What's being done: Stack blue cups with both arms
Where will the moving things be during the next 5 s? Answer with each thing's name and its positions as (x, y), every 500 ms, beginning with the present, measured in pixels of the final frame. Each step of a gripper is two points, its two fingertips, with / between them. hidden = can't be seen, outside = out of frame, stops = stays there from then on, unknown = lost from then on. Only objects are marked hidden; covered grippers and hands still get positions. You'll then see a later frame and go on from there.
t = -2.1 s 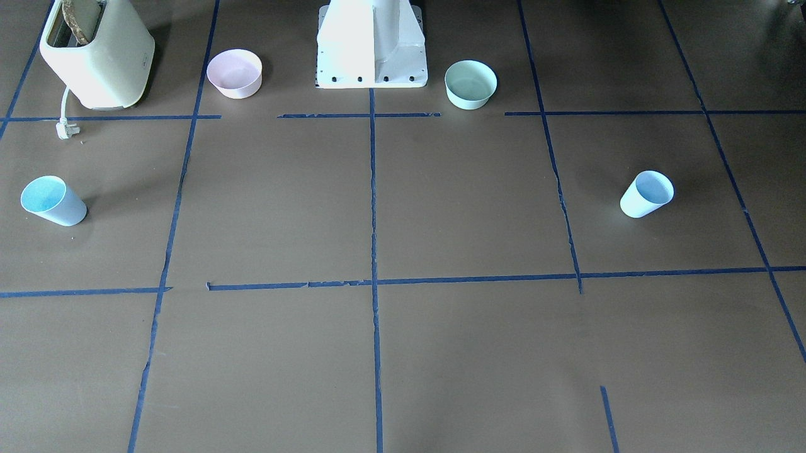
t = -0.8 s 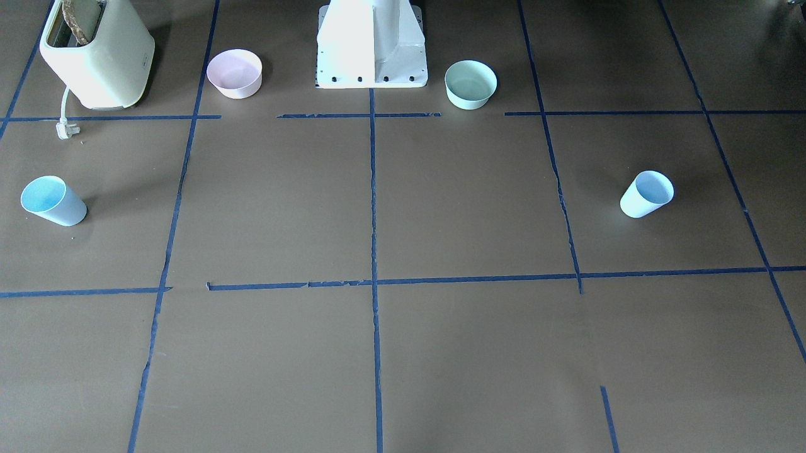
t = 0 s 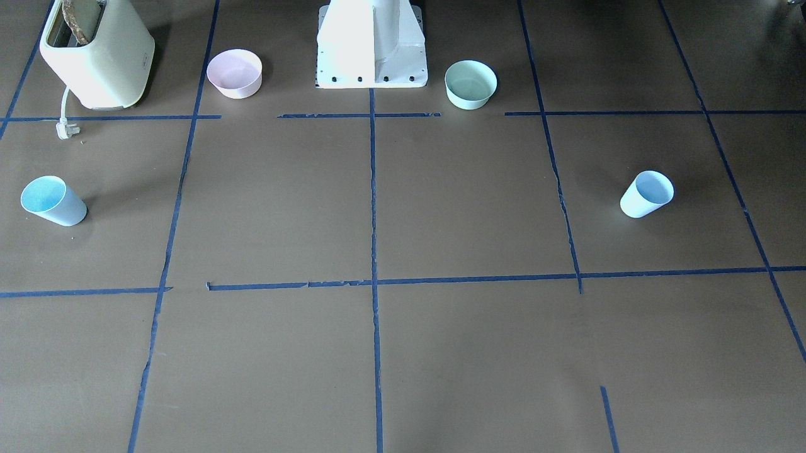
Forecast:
pale blue cup: (646, 194) (646, 194) (646, 194) (644, 193) (638, 193) (633, 192) (584, 192) (464, 195) (410, 194) (373, 194) (374, 194)
robot's left gripper: outside (791, 163)/(748, 158) (723, 179)/(683, 180) (690, 180)/(652, 184) (671, 187)/(634, 190) (656, 192)/(639, 194) (619, 200)/(617, 200) (477, 196)/(475, 197) (398, 196)/(396, 196) (390, 193)/(388, 193) (400, 185)/(378, 186)

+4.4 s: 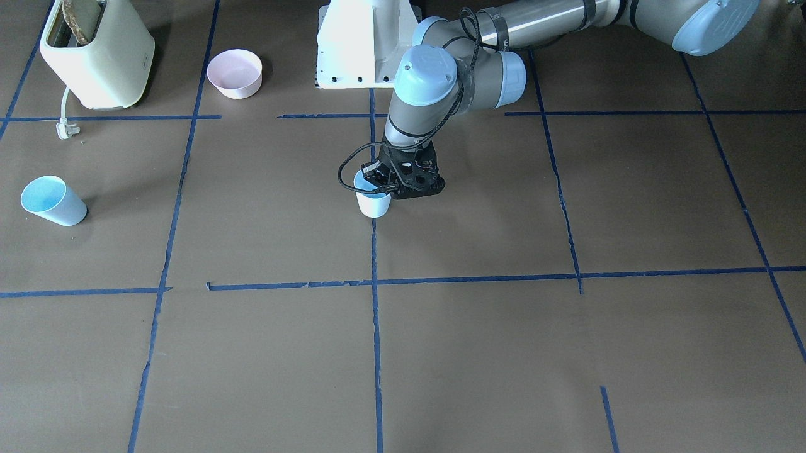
blue cup: (53, 201) (53, 201) (53, 201) (53, 201) (53, 201) (73, 200) (114, 198) (155, 196) (214, 191) (298, 182) (369, 175)
robot's left gripper: (389, 193)/(388, 194) (394, 189)/(383, 191) (436, 173)/(393, 175) (449, 173)/(405, 175) (451, 174)/(407, 176) (452, 174)/(408, 176) (452, 174)/(408, 176) (489, 175)/(444, 175) (550, 180)/(506, 180) (564, 181)/(520, 181) (564, 181)/(520, 181)
robot's right gripper: outside outside outside (28, 187)/outside (43, 194)/outside (56, 199)/(12, 203) (51, 204)/(37, 205) (88, 202)/(86, 202) (229, 194)/(228, 194) (337, 180)/(335, 180) (355, 176)/(353, 175)

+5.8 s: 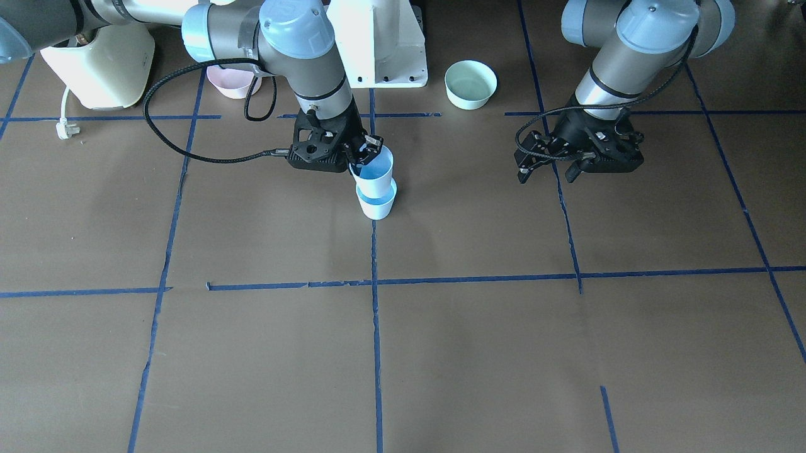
blue cup: (373, 171) (375, 188) stops
robot's left gripper: (565, 181)/(521, 181) (568, 181)/(524, 182) (650, 196)/(602, 194) outside/(769, 198) outside outside outside outside outside outside outside
robot's right gripper: (359, 173)/(357, 172) (370, 174)/(339, 171) (267, 182)/(219, 178) (79, 193)/(25, 195) outside outside outside outside outside outside outside

